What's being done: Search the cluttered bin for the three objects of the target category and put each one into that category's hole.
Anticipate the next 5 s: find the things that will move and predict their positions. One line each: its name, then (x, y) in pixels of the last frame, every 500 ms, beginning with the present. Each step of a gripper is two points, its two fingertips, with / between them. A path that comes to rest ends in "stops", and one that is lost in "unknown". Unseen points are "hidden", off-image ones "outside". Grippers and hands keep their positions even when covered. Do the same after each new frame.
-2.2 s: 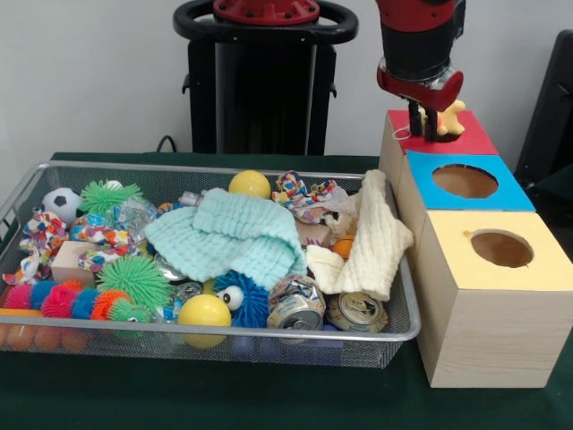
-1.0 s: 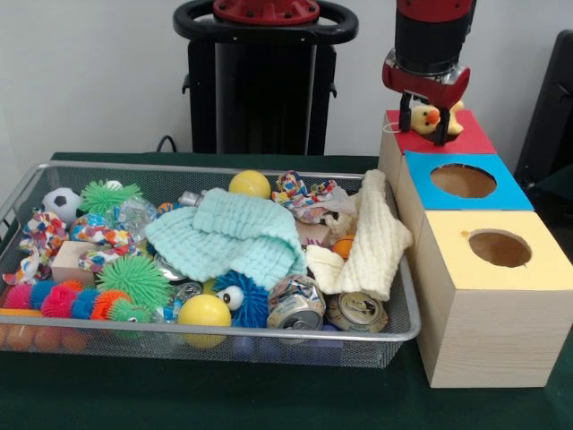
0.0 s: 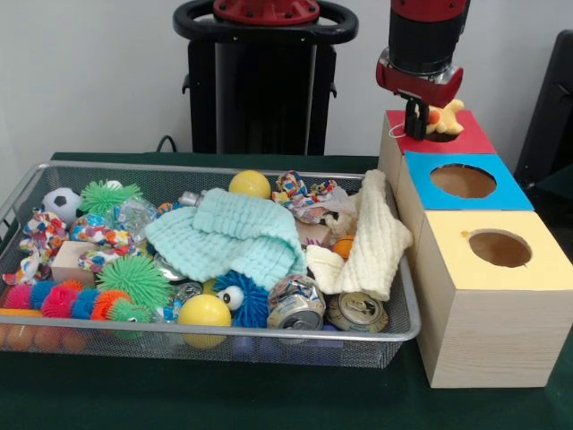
gripper: (408, 134)/(408, 134) (409, 135)/(396, 130) (389, 136)/(364, 125) (373, 134)/(348, 123) (392, 101)/(365, 91) (408, 79)/(384, 69) (383, 116)/(367, 107) (389, 136)/(374, 126) (397, 141)/(382, 130) (400, 138)/(385, 127) (411, 129)/(397, 118)

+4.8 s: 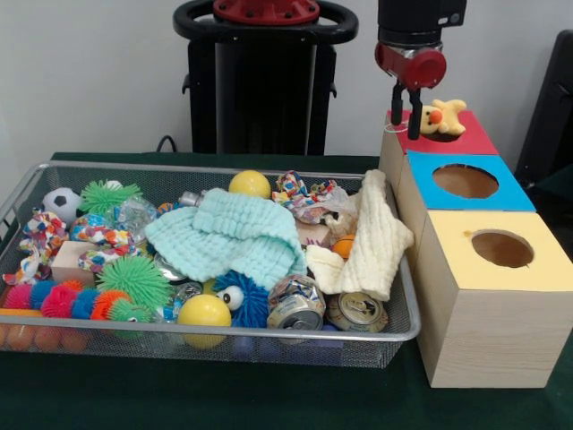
yellow plush duck: (440, 117) (440, 117) (441, 117) (444, 120) (452, 121) (450, 120) (447, 114) (439, 86) (406, 88) (371, 108) (366, 112)
gripper: (406, 133)/(392, 122) (421, 126)/(407, 115) (424, 128)/(411, 116) (430, 127)/(417, 115) (437, 123)/(424, 110) (435, 122)/(424, 111) (428, 113)/(427, 113) (418, 83)/(418, 83) (386, 84)/(386, 83) (350, 104)/(349, 104) (338, 107)/(338, 107)

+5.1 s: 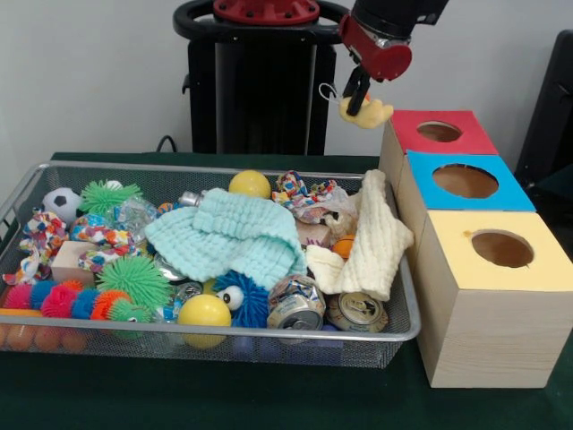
yellow plush duck: (365, 112) (390, 92) (394, 107) (398, 136) (414, 140) (433, 125) (441, 128) (441, 140) (442, 142) (457, 132) (471, 106)
gripper: (341, 105)/(341, 104) (367, 86)/(366, 85) (370, 95)/(370, 95) (366, 138)/(365, 137) (385, 143)/(384, 142) (409, 119)/(409, 119) (417, 120)/(416, 119) (416, 146)/(416, 145) (418, 145)/(418, 144) (433, 137)/(432, 136) (453, 104)/(453, 103)

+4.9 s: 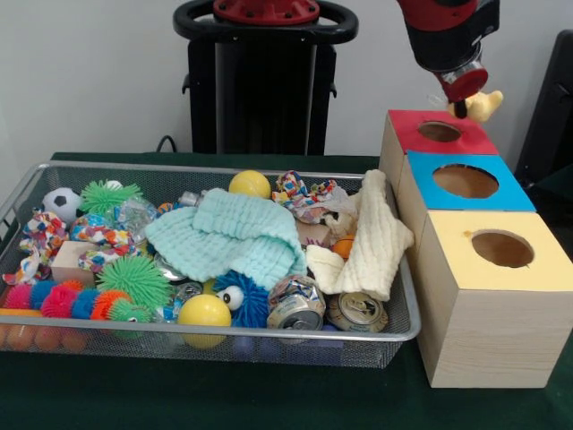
yellow plush duck: (475, 107) (451, 104) (435, 101) (418, 105) (399, 111) (394, 121) (404, 132) (450, 134) (498, 117) (491, 106) (464, 113)
gripper: (452, 111)/(452, 110) (431, 103)/(430, 103) (416, 105)/(415, 104) (396, 108)/(396, 107) (379, 112)/(378, 111) (368, 120)/(367, 119) (383, 137)/(382, 136) (427, 136)/(426, 135) (478, 119)/(477, 118) (466, 107)/(465, 106) (438, 115)/(438, 114)

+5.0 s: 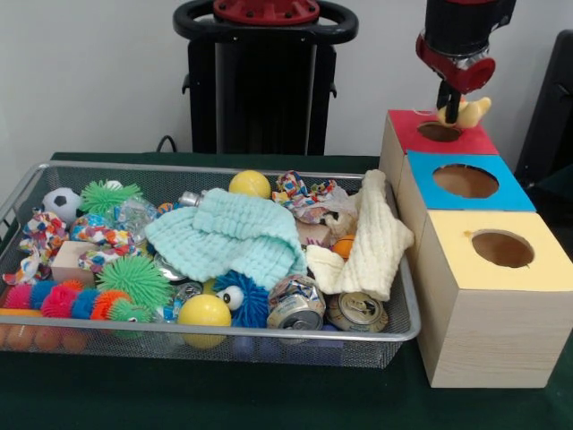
yellow plush duck: (464, 113) (444, 128) (441, 139) hidden hidden hidden hidden hidden hidden hidden hidden
gripper: (438, 115)/(438, 114) (420, 136)/(419, 135) (415, 150)/(414, 149) (406, 164)/(406, 164) (402, 175)/(401, 174) (414, 174)/(411, 174) (415, 171)/(410, 171) (413, 171)/(409, 171) stops

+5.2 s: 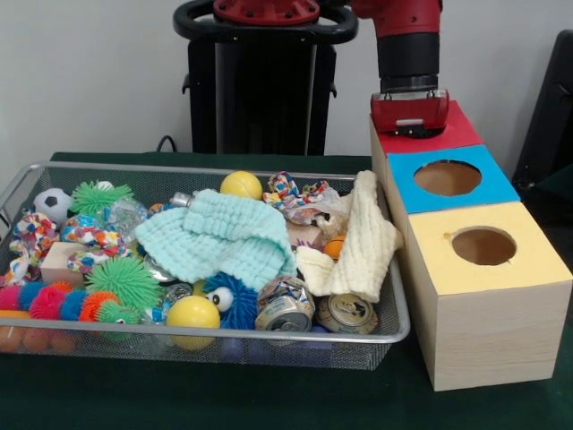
gripper: (410, 176)/(408, 176) (410, 172)/(408, 172) (417, 166)/(415, 166) (417, 166)/(416, 165) (417, 163)/(415, 162) (424, 152)/(422, 152) (421, 128)/(420, 127) (431, 125)/(403, 117) (422, 123)/(394, 115) (423, 122)/(395, 115) (430, 117)/(430, 117)

